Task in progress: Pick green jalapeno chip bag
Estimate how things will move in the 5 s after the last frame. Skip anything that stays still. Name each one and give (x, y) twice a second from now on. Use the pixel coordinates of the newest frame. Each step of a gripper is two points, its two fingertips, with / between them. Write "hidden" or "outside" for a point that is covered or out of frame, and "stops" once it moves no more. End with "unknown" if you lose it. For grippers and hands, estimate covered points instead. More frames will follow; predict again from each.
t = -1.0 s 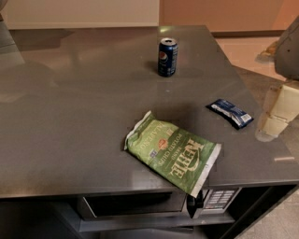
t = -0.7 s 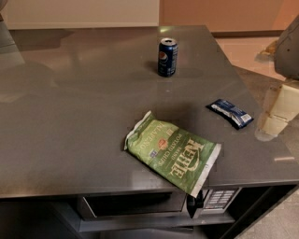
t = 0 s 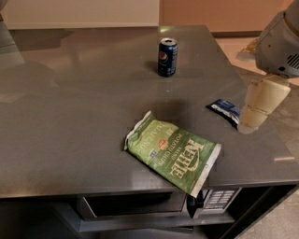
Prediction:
green jalapeno chip bag: (172, 152) (172, 152) (172, 152) (172, 152) (172, 152) (172, 152) (169, 147) (164, 139) (164, 129) (175, 123) (185, 110)
robot gripper with beige fingers: (245, 131)/(238, 57) (215, 133)/(206, 64) (192, 138)/(179, 73) (178, 144)/(163, 83) (167, 152)/(149, 93) (163, 157)/(146, 104) (161, 154)/(148, 115) (161, 147)/(154, 127) (162, 134)/(159, 127) (172, 126)/(169, 119) (181, 112)/(178, 106)

